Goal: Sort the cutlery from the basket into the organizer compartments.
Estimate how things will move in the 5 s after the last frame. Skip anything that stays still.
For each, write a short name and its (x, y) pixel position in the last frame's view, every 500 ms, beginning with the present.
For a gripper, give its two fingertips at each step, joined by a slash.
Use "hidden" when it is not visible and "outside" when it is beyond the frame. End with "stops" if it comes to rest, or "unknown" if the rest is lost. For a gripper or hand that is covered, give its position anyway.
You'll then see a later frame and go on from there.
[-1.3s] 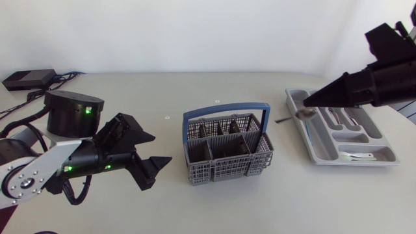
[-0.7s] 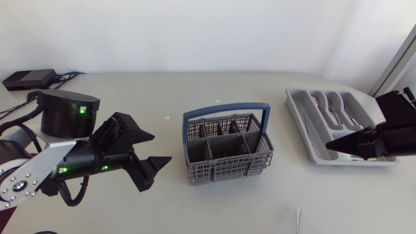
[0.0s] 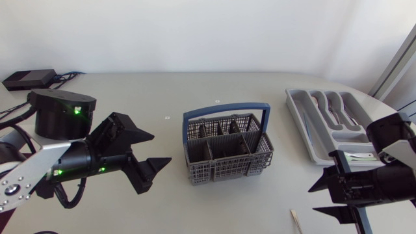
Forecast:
small metal spoon: (299, 229) (299, 229) (299, 229) hidden hidden (286, 215) (310, 192) (341, 162) (361, 150) (362, 154) (363, 155)
robot's left gripper: (154, 142)/(172, 166) (156, 146)/(173, 170) (158, 147)/(174, 171) (155, 146)/(172, 169) (154, 146)/(172, 169) (154, 146)/(171, 169) (154, 146)/(172, 169) (157, 148)/(174, 172) (158, 151)/(175, 175) (157, 150)/(174, 174) (155, 149)/(172, 172)
robot's right gripper: (313, 210)/(309, 192) (314, 230)/(303, 214) outside/(299, 228) outside/(285, 228) outside/(285, 233) (288, 225)/(288, 224) (307, 171)/(307, 171) (346, 153)/(346, 153) (360, 154)/(359, 154) (367, 150)/(365, 138) (311, 144)/(313, 127)

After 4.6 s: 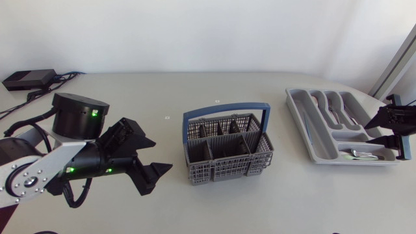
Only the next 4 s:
gray cutlery basket with blue handle: (228, 147) (228, 147) (223, 145) (214, 138) (207, 129) stops
robot's left gripper: (155, 149)/(172, 173) (157, 149)/(173, 172) (165, 146)/(182, 167) (155, 135)/(172, 150) (154, 130)/(170, 144) (152, 129)/(169, 143) (129, 115)/(148, 128) (105, 110)/(129, 120) (74, 111)/(106, 116)
robot's right gripper: (365, 145)/(363, 131) (298, 144)/(300, 127) (266, 153)/(269, 137) (248, 151)/(253, 135) (243, 140)/(249, 126) (244, 142)/(250, 127) (279, 125)/(295, 103) (317, 125)/(345, 106) (343, 116)/(383, 103)

